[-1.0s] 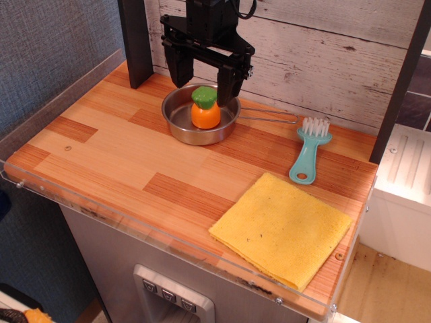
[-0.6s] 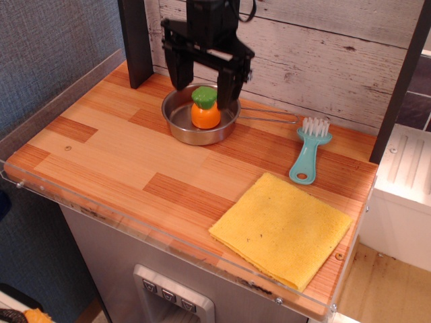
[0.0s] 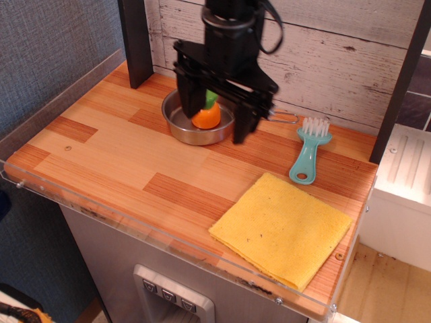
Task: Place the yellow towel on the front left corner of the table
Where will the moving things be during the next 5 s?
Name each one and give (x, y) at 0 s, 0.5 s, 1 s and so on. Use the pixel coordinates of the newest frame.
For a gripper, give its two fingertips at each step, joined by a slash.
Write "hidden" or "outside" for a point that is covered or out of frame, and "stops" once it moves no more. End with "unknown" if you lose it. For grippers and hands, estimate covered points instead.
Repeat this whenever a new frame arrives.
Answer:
yellow towel: (281, 229) (281, 229) (281, 229) (281, 229) (248, 219) (201, 205) (134, 183) (90, 164) (81, 155) (78, 151) (73, 157)
black robot gripper: (190, 118)/(239, 143) (224, 170)/(273, 202) (247, 200)/(294, 233) (258, 218)/(302, 250) (225, 212)/(267, 241) (178, 200)/(217, 225) (111, 181)/(149, 202) (69, 165)/(103, 183) (63, 149)/(95, 167) (58, 144)/(91, 161) (62, 142)/(101, 157)

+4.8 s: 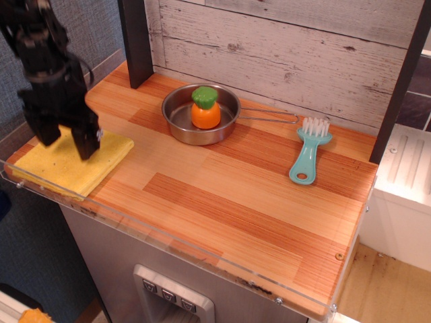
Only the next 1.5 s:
black robot gripper: (47, 145)/(85, 159) (85, 138)/(125, 154) (123, 130)/(165, 148) (154, 124)/(197, 144)

